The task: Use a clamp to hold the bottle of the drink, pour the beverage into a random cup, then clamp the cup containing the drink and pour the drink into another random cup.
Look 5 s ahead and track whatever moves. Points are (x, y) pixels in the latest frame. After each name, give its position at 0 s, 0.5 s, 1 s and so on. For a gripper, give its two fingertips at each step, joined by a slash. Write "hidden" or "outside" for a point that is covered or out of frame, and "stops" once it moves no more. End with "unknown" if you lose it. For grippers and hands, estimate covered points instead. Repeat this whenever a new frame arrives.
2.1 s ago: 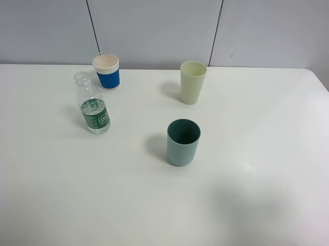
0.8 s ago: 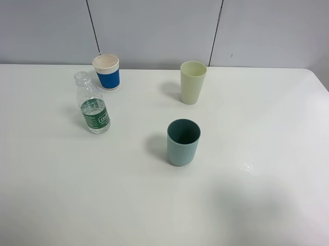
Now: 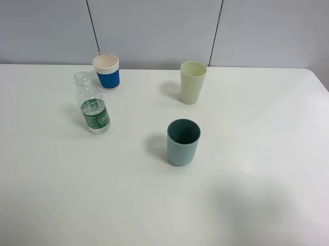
left gripper: outside outside outside outside (25, 130)/(4, 117) (61, 135)/(20, 115) (91, 143)/(54, 122) (101, 129)/(65, 114) (108, 118)/(73, 109) (111, 110)/(76, 105) (114, 111)/(79, 105)

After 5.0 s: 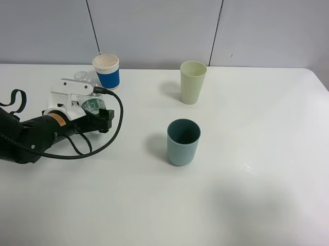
clear bottle with green label: (93, 105) (90, 104) (80, 94) (94, 88) (113, 86) (133, 90) (139, 93) (134, 89) (140, 83) (142, 79) (143, 76)
left gripper: (114, 111)/(79, 105) (104, 110)/(81, 105) (94, 102)/(71, 97) (104, 101)/(83, 87) (119, 103)/(99, 78) (136, 109)/(121, 76) (139, 109)/(131, 75) (130, 104)/(127, 69) (132, 95)/(136, 63) (133, 91)/(141, 61) (133, 88)/(145, 60)

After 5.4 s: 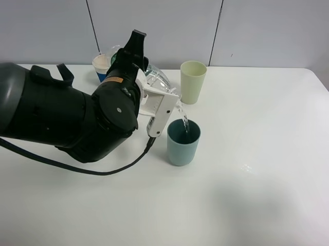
clear bottle with green label: (144, 74) (144, 72) (145, 68) (149, 65) (152, 61) (156, 57) (161, 54) (165, 52) (161, 54) (140, 63) (106, 72)
left gripper: (134, 86)/(147, 60) (134, 85)/(148, 58) (135, 80)/(150, 55) (139, 77)/(155, 53) (142, 73)/(159, 51) (145, 69)/(164, 48) (151, 64)/(171, 46) (155, 60)/(176, 46) (150, 62)/(168, 44) (137, 77)/(138, 47) (116, 89)/(96, 71)

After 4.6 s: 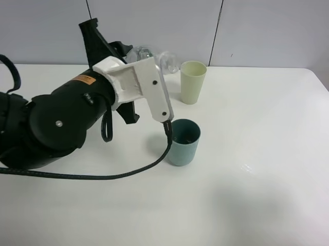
clear bottle with green label: (135, 66) (95, 74) (50, 85) (53, 94) (57, 104) (59, 112) stops
left gripper: (133, 81)/(130, 48) (109, 92)/(82, 80) (68, 95)/(39, 91) (70, 103)/(42, 98) (71, 112)/(45, 106) (74, 119)/(46, 112) (84, 117)/(42, 109) (78, 114)/(38, 108) (46, 85)/(30, 77) outside outside

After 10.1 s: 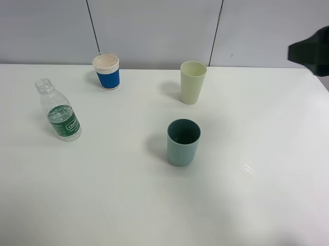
right gripper: (288, 58)/(289, 46) (220, 82)/(244, 58) (175, 109)/(214, 78) (182, 143)/(218, 115) (194, 166)/(228, 138) (201, 162)/(235, 133) (202, 160)/(236, 130) (202, 165)/(235, 134) (196, 168)/(227, 138) (185, 167)/(215, 136) (171, 157)/(202, 127)

